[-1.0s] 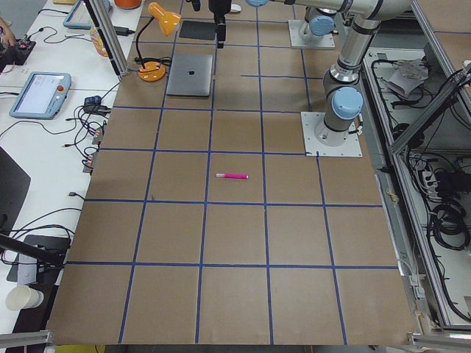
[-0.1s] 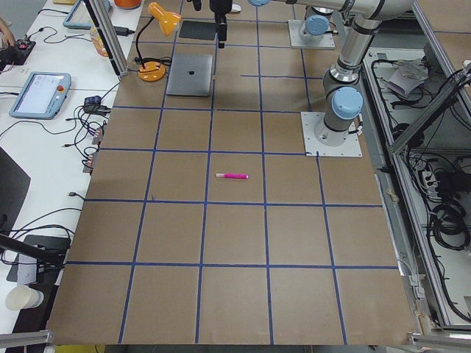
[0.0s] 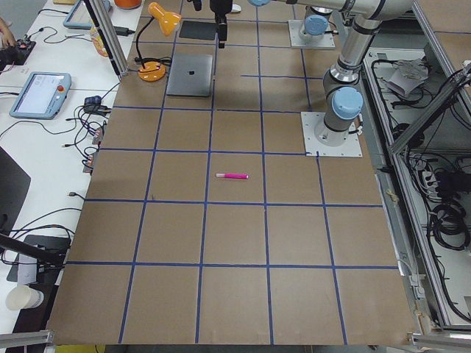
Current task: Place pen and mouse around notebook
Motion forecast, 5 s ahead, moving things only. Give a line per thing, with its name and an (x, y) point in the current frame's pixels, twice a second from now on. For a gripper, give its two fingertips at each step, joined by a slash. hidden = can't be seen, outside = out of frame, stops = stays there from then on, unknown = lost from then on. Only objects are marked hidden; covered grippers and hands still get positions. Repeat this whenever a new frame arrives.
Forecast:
pink pen: (232, 176) (232, 176) (232, 176) (232, 176) (232, 176) (232, 176) (232, 176) (232, 176) (231, 176) (228, 165) (222, 143)
right gripper: (222, 48)/(222, 43) (220, 68)/(220, 63) (219, 89)/(219, 83) (221, 124)/(222, 117) (226, 156)/(227, 148) (229, 170)/(229, 161) (231, 184)/(232, 174) (231, 183)/(232, 175) (231, 182)/(231, 175) (229, 170)/(228, 164) (225, 148)/(223, 143)

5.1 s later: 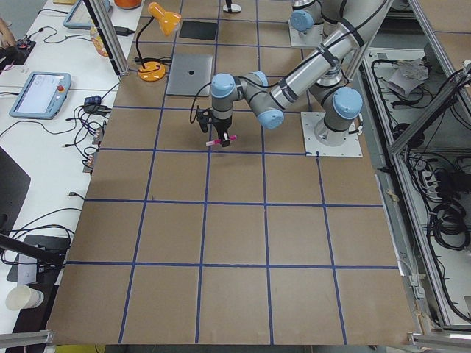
pink pen: (222, 140) (223, 108) (228, 85) (235, 74) stops
white computer mouse: (232, 8) (232, 8) (232, 6) (230, 4) (224, 1) (206, 5) (198, 14) (197, 24) (195, 27) stops
right gripper: (224, 145)/(222, 140) (227, 109)/(223, 105) (233, 85)/(227, 83) (239, 72)/(233, 71) (242, 68)/(233, 66) (233, 54)/(229, 51) (231, 46)/(229, 42) (231, 41)/(231, 37) (232, 40)/(232, 35) stops
left gripper: (229, 12)/(229, 7) (229, 11)/(229, 7) (229, 10)/(229, 5) (229, 8)/(229, 3) outside (198, 9)/(199, 4) (194, 17)/(195, 12) (192, 27)/(193, 22) (191, 28)/(191, 23) outside outside

